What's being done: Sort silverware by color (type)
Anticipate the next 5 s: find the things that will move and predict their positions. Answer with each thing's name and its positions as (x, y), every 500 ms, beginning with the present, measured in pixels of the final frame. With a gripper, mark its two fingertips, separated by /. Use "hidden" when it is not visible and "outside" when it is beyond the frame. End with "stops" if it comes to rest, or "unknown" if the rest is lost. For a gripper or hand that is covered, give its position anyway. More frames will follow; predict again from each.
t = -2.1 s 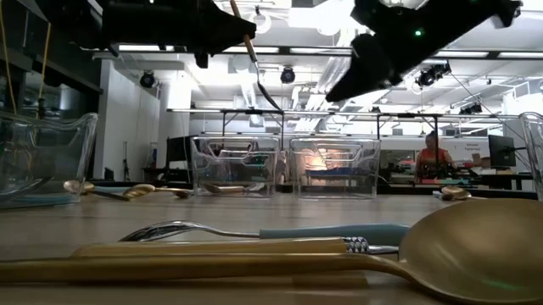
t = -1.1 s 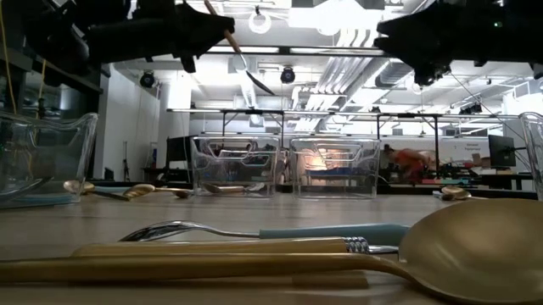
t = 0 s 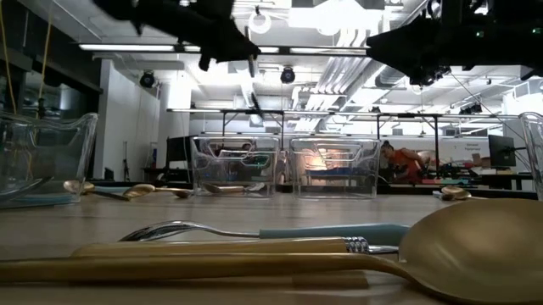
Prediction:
silver spoon with wooden handle: (253, 73) (253, 111) (253, 148) (245, 159) (238, 170) (233, 179) (233, 187) stops
robot's left gripper: (257, 55)/(258, 52) (256, 77)/(259, 76) (257, 132)/(259, 130) (255, 137)/(257, 135) (254, 160)/(255, 160) (253, 168)/(256, 166) (252, 168)/(257, 166) (245, 160)/(255, 156) (259, 93)/(266, 85) (224, 38)/(223, 24) (217, 40)/(216, 28)
robot's right gripper: (366, 43)/(365, 51) (363, 48)/(363, 56) (363, 47)/(364, 54) (363, 47)/(364, 54) (362, 51)/(363, 58) (362, 53)/(363, 60) (362, 55)/(363, 61) (362, 55)/(363, 61) (362, 55)/(363, 61) (363, 46)/(365, 53) (364, 43)/(365, 51)

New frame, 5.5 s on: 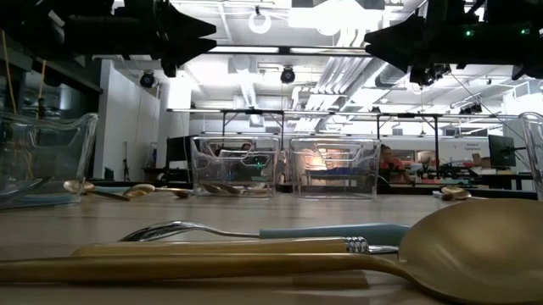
silver spoon with wooden handle: (288, 247) (288, 247) (288, 247) (288, 247) (288, 247) (288, 247) (288, 247) (304, 233) (288, 216) (299, 233) (304, 160)
fork with light blue handle: (276, 234) (276, 234) (276, 234) (276, 234) (276, 234) (276, 234) (276, 234) (274, 236) (274, 236) (287, 231) (287, 231)
robot's right gripper: (364, 39)/(364, 47) (364, 39)/(364, 48) (352, 40)/(351, 53) (390, 19)/(388, 45) (538, 67)/(541, 108) outside outside outside outside (541, 226)/(541, 226) (469, 110)/(469, 110)

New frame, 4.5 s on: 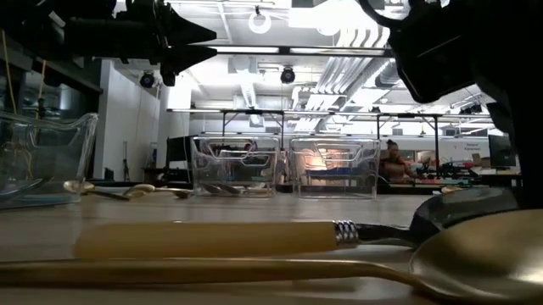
silver spoon with wooden handle: (299, 233) (304, 160) (324, 132) (336, 163) (299, 167) (273, 129) (298, 75) (294, 63) (295, 54) (294, 69) (295, 75)
robot's left gripper: (217, 51)/(217, 37) (217, 51)/(217, 37) (217, 54)/(217, 39) (217, 57)/(217, 42) (217, 58)/(217, 42) (217, 49)/(216, 33) (222, 45)/(218, 31) (229, 55)/(227, 46) (229, 59)/(227, 47) (246, 82)/(246, 67) (266, 94)/(267, 76)
robot's right gripper: (541, 226)/(541, 226) (469, 110)/(469, 110) (434, 81)/(434, 81) (416, 113)/(416, 113) (368, 125)/(368, 125) (338, 100)/(338, 100) (354, 68)/(354, 68) (345, 55)/(345, 55) (345, 43)/(345, 43) (341, 51)/(341, 51) (340, 54)/(340, 54)

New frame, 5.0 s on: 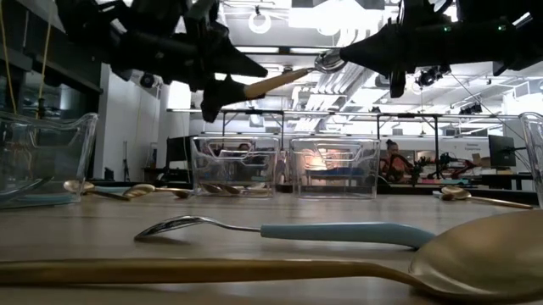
silver spoon with wooden handle: (295, 75) (305, 84) (305, 84) (305, 86) (304, 89) (292, 78) (236, 37) (203, 12) (203, 12) (203, 13) (213, 6)
robot's left gripper: (266, 94)/(267, 76) (290, 100)/(290, 79) (298, 110)/(300, 90) (302, 114)/(304, 98) (301, 110)/(301, 109) (296, 108)/(296, 107) (241, 64)/(241, 63) (207, 38)/(206, 37) (207, 38)/(207, 36) (207, 40)/(207, 39) (218, 30)/(218, 29)
robot's right gripper: (340, 54)/(340, 54) (340, 56)/(340, 56) (340, 55)/(340, 55) (340, 56)/(340, 56) (341, 54)/(341, 54) (355, 45)/(356, 59) (377, 50)/(378, 66) (357, 21)/(355, 38) (354, 19)/(351, 37) (354, 21)/(351, 39) (353, 27)/(351, 44)

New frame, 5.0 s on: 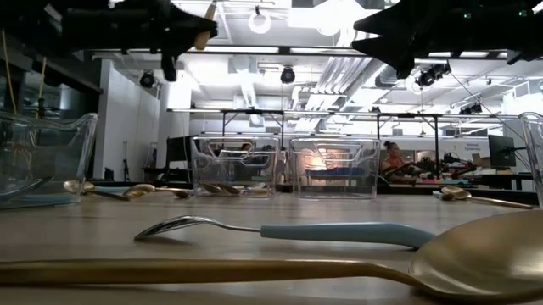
silver spoon with wooden handle: (213, 6) (253, 41) (246, 93) (240, 145) (237, 172) (237, 176) (234, 181) (230, 188) stops
robot's left gripper: (218, 30)/(218, 29) (250, 56)/(251, 55) (254, 128)/(255, 128) (242, 164)/(243, 164) (235, 178)/(236, 178) (234, 178)/(237, 178) (232, 179)/(237, 177) (230, 179)/(240, 177) (232, 175)/(243, 172) (247, 89)/(255, 82) (226, 3)/outside

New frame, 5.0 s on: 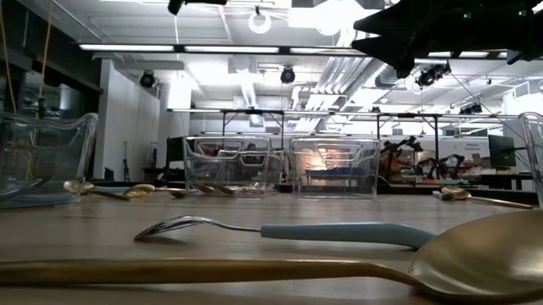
gold spoon: (484, 199) (484, 199) (484, 199) (484, 199) (484, 199) (484, 199) (484, 199) (486, 199) (482, 195) (456, 161) (382, 100)
robot's left gripper: (226, 3)/outside outside (229, 14)/(229, 1) stops
robot's right gripper: (353, 26)/(351, 43) (355, 27)/(352, 44) (355, 27)/(353, 44) (347, 54)/(352, 70) (409, 119)/(426, 120) (460, 180)/(483, 179) (469, 201)/(493, 201) (479, 203)/(483, 203) (479, 202)/(480, 202) (443, 158)/(443, 158) (366, 94)/(366, 94)

